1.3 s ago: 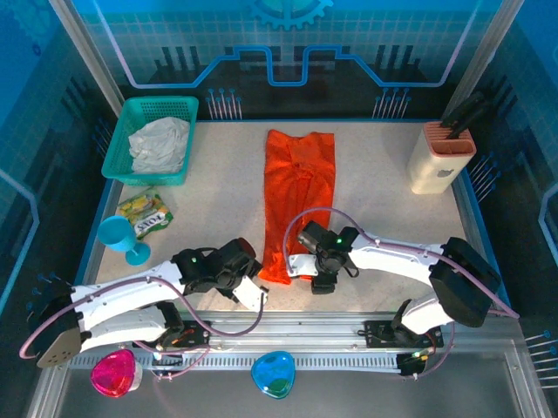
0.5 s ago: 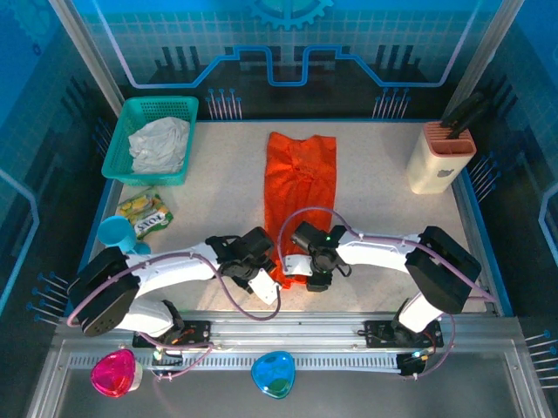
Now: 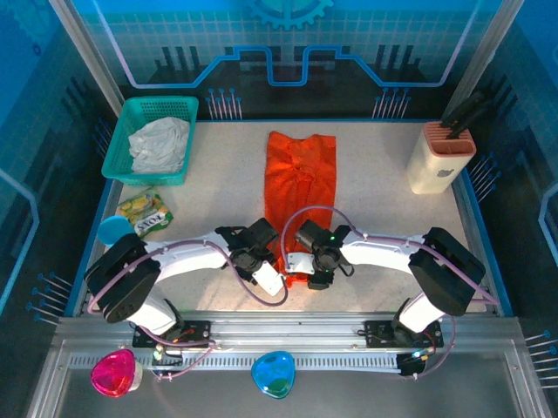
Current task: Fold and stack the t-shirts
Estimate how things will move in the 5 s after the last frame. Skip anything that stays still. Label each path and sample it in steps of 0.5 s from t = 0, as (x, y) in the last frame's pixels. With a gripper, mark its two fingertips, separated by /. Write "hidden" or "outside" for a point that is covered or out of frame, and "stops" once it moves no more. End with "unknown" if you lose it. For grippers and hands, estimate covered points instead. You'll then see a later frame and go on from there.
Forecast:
orange-red t-shirt: (300, 207) (299, 200) (299, 193) (298, 186) (297, 181) (296, 177) stops
robot's left gripper: (270, 267)/(261, 276) (266, 272)/(260, 278) (265, 270)/(265, 271) (270, 228)/(270, 229) (280, 187)/(280, 187) (277, 183)/(277, 184) (273, 160)/(278, 188) (209, 96)/(246, 121) (256, 183)/(264, 212) (269, 200)/(267, 228) (276, 198)/(272, 219)
robot's right gripper: (314, 283)/(314, 271) (315, 279)/(315, 269) (315, 269)/(315, 269) (319, 219)/(319, 219) (325, 188)/(325, 188) (322, 186)/(323, 186) (314, 184)/(327, 172) (343, 150)/(372, 132) (319, 219)/(328, 193) (315, 228)/(319, 205) (316, 224)/(320, 205)

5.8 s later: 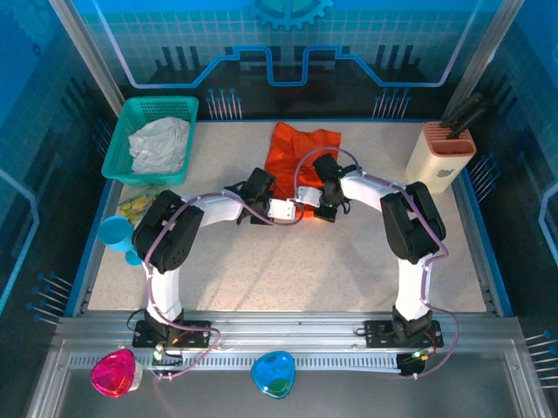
orange-red t-shirt: (300, 172) (282, 189) (285, 209) (290, 226) (294, 228) (296, 223) (296, 219) (298, 214) stops
robot's left gripper: (274, 211)/(274, 212) (268, 226)/(268, 226) (265, 238)/(265, 238) (261, 243)/(261, 243) (269, 213)/(269, 213) (277, 201)/(277, 201) (282, 194)/(281, 200) (273, 144)/(281, 166) (208, 127)/(245, 138) (231, 222)/(254, 220) (249, 223)/(263, 222)
robot's right gripper: (318, 215)/(318, 215) (316, 227)/(317, 227) (320, 233)/(320, 233) (321, 241)/(321, 240) (324, 215)/(324, 215) (323, 204)/(323, 204) (321, 211)/(328, 201) (335, 174)/(350, 164) (359, 187)/(380, 188) (336, 222)/(355, 229) (325, 228)/(337, 232)

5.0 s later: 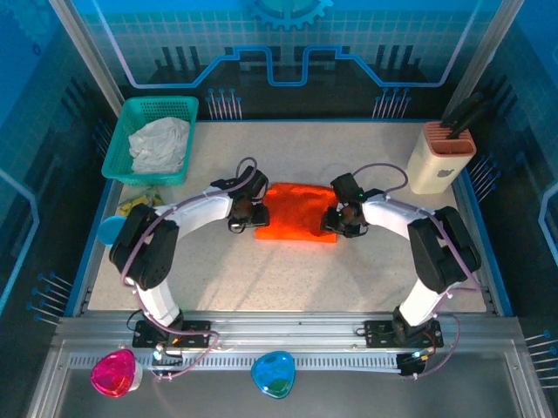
orange-red t-shirt: (298, 212) (296, 208) (294, 193) (295, 168) (297, 147) stops
robot's left gripper: (249, 223)/(263, 222) (255, 222)/(261, 222) (261, 206)/(261, 206) (261, 169)/(262, 169) (265, 159)/(265, 159) (255, 153)/(272, 155) (217, 114)/(251, 119) (190, 172)/(224, 182) (189, 209)/(219, 216) (180, 191)/(209, 191) (184, 192)/(212, 192)
robot's right gripper: (325, 228)/(337, 232) (325, 225)/(325, 225) (321, 215)/(321, 215) (321, 174)/(322, 175) (323, 160)/(323, 160) (320, 152)/(333, 156) (342, 144)/(365, 149) (362, 206)/(392, 203) (362, 213)/(392, 208) (362, 190)/(392, 187) (361, 193)/(390, 189)

